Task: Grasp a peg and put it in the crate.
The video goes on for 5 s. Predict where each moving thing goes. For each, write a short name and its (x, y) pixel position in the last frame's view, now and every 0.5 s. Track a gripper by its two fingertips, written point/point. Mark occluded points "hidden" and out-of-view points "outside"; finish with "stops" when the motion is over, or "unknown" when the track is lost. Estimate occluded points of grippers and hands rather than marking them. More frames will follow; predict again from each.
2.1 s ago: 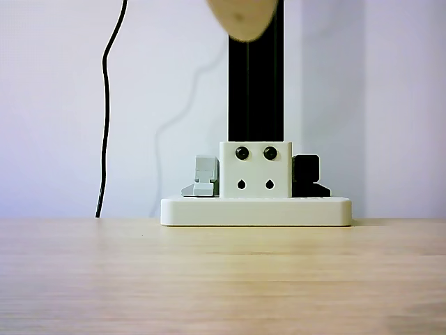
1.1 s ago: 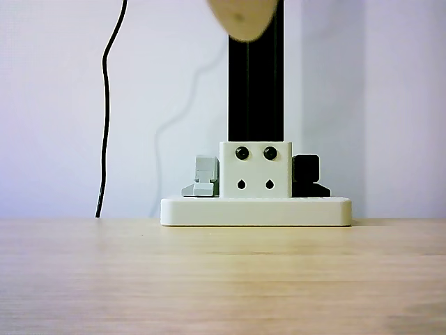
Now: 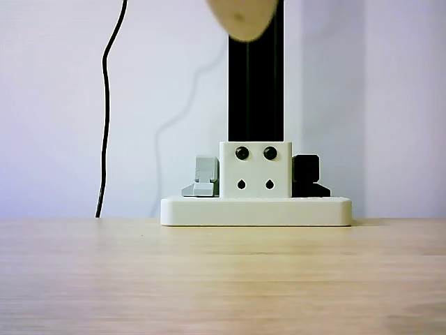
blue plastic peg: hidden hidden hidden hidden hidden hidden hidden hidden (368, 307) (294, 306) (227, 305)
white robot gripper: (245, 37)/(247, 40) (245, 37)/(247, 40) (245, 43)/(247, 46) (245, 60)/(247, 64) (245, 151)/(247, 155) (246, 200)/(248, 205) (251, 201)/(253, 207) (258, 120)/(264, 126) (261, 92)/(291, 109) (233, 162)/(288, 178) (161, 225)/(293, 242)

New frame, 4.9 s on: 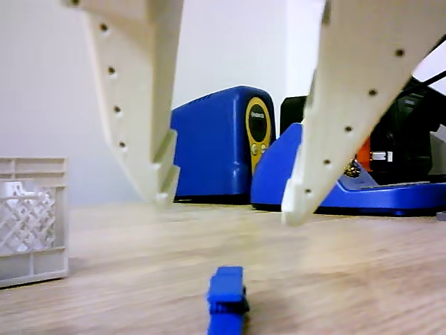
blue plastic peg: (227, 305) (239, 305) (264, 299) (267, 282) (270, 264) (270, 193) (263, 15) (262, 53) (262, 107) (283, 160) (298, 195)
white robot gripper: (163, 204)/(291, 223) (153, 271)/(298, 285) (160, 269)/(297, 281) (192, 268)/(296, 279) (224, 268)/(296, 276) (245, 267)/(295, 274) outside outside (245, 116)/(279, 126) (215, 116)/(278, 130) (194, 116)/(277, 133)

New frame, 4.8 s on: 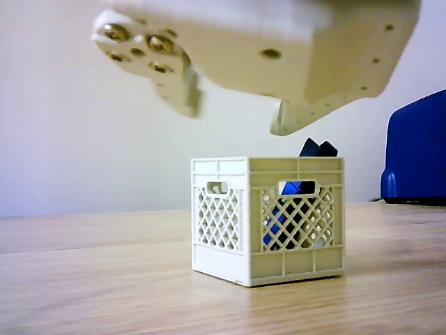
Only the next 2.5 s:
white robot gripper: (194, 116)/(277, 133) outside outside outside outside (246, 69)/(248, 73)

